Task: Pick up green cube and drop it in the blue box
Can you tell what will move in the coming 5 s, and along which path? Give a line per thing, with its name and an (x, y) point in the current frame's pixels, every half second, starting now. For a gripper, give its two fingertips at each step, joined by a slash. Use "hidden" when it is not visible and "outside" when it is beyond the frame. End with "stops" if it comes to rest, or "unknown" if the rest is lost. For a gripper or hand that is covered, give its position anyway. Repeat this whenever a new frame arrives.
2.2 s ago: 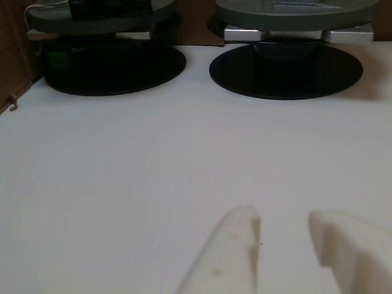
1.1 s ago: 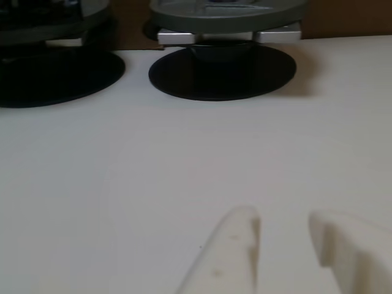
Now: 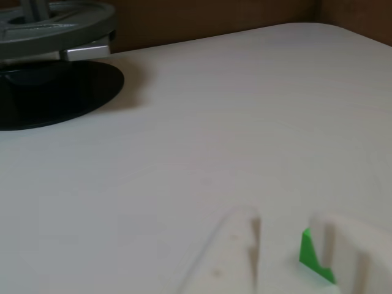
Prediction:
green cube: (327, 250) (283, 246) (271, 241) (284, 242) (312, 264) (322, 222) (318, 176) (296, 196) (290, 209) (289, 208) (285, 202)

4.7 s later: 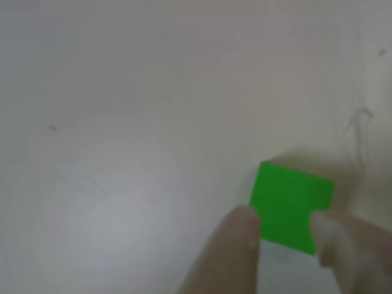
green cube: (289, 208) (283, 198) (281, 195) (280, 194) (278, 189) (310, 173) (348, 213) (349, 221) (355, 229) (369, 246) (341, 248)
white robot gripper: (250, 211)/(315, 215) (250, 211)/(315, 215) (250, 211)/(315, 215) (250, 211)/(363, 213) (250, 211)/(391, 211) (250, 211)/(391, 211) (250, 211)/(391, 211) (250, 211)/(391, 211) (250, 211)/(391, 211) (250, 211)/(391, 211) (250, 211)/(370, 211)

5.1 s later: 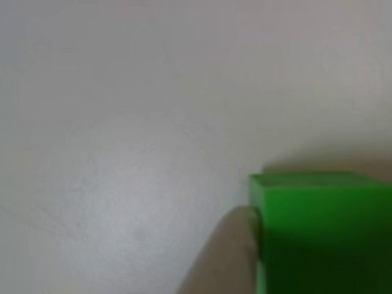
green cube: (334, 248) (334, 248) (334, 248) (334, 248) (334, 248) (334, 248) (334, 248) (334, 248) (334, 248) (334, 248) (287, 246)
white robot gripper: (250, 211)/(364, 211) (250, 211)/(364, 211) (250, 211)/(364, 211) (250, 211)/(364, 211) (250, 211)/(364, 211) (250, 211)/(364, 211) (250, 211)/(364, 211) (250, 211)/(364, 211) (250, 211)/(365, 211) (250, 211)/(366, 211) (250, 211)/(383, 210)

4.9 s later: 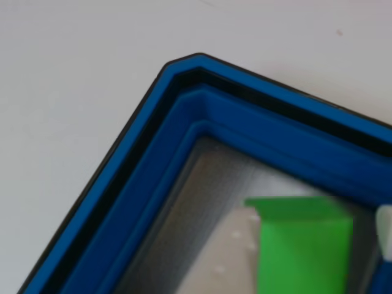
green cube: (299, 252) (239, 222) (216, 197) (217, 160) (217, 124) (219, 108) (233, 70) (268, 42) hidden hidden hidden
white robot gripper: (250, 211)/(382, 210) (250, 211)/(386, 210) (250, 211)/(387, 209) (250, 211)/(387, 209) (250, 211)/(376, 210) (250, 211)/(345, 213) (250, 211)/(322, 214) stops

